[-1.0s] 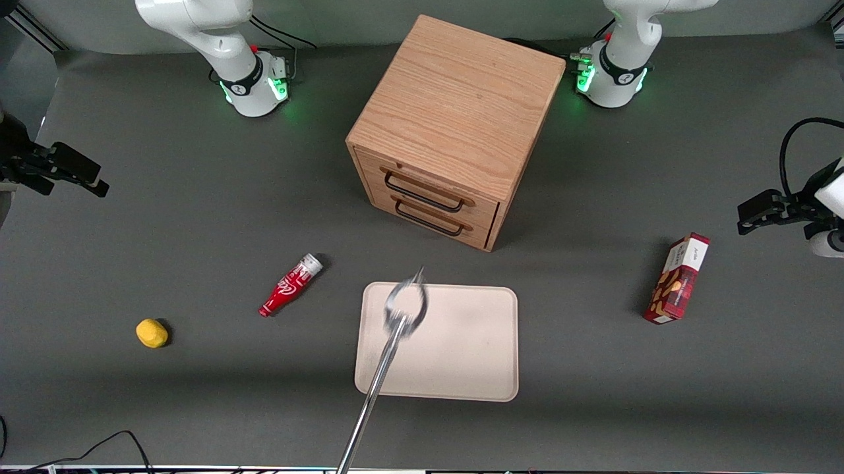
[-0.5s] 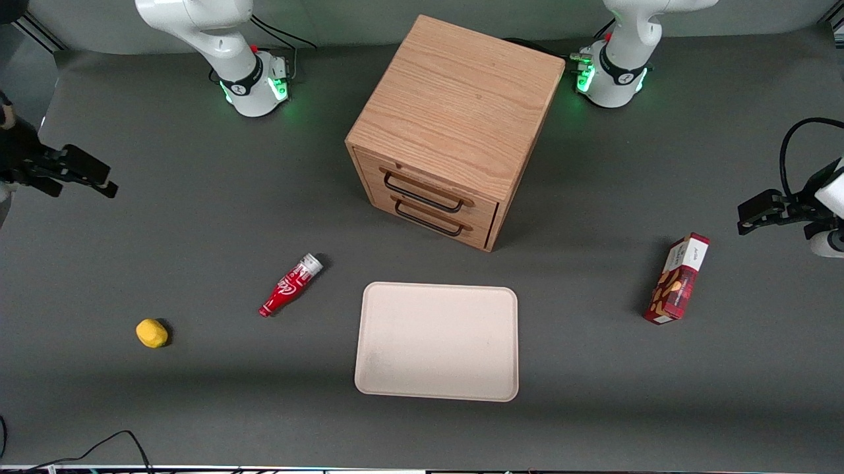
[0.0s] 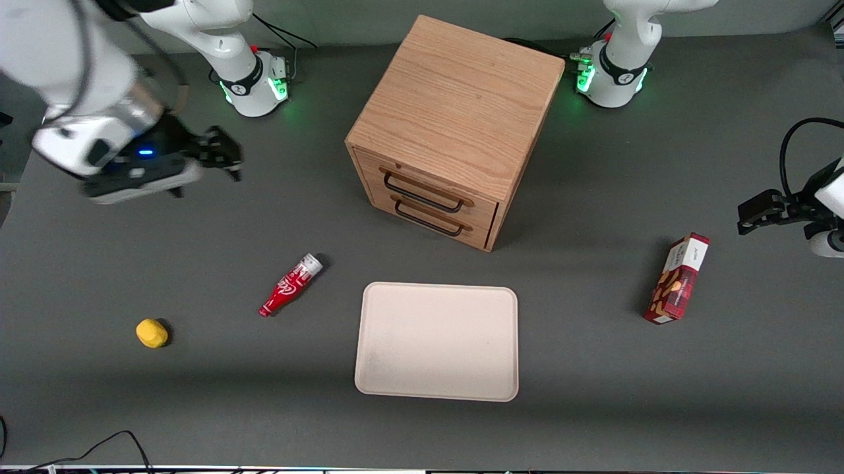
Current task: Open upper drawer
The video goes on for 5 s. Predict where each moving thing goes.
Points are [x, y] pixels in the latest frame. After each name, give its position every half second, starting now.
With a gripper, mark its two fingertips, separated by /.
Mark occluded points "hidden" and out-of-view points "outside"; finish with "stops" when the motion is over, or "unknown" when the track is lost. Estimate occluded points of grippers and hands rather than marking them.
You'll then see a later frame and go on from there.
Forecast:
wooden upper drawer with black handle: [446, 140] [446, 140] [446, 140] [446, 140] [446, 140] [436, 161] [419, 196] [405, 226] [400, 237] stops
left gripper: [239, 167]/[237, 179] [312, 177]/[305, 182] [385, 187]/[373, 186] [438, 195]/[423, 189] [430, 198]/[419, 192] [413, 218]/[406, 219] [392, 255]/[387, 261] [377, 284]/[368, 285] [349, 283]/[339, 281] [310, 264]/[303, 269] [272, 245]/[267, 257]

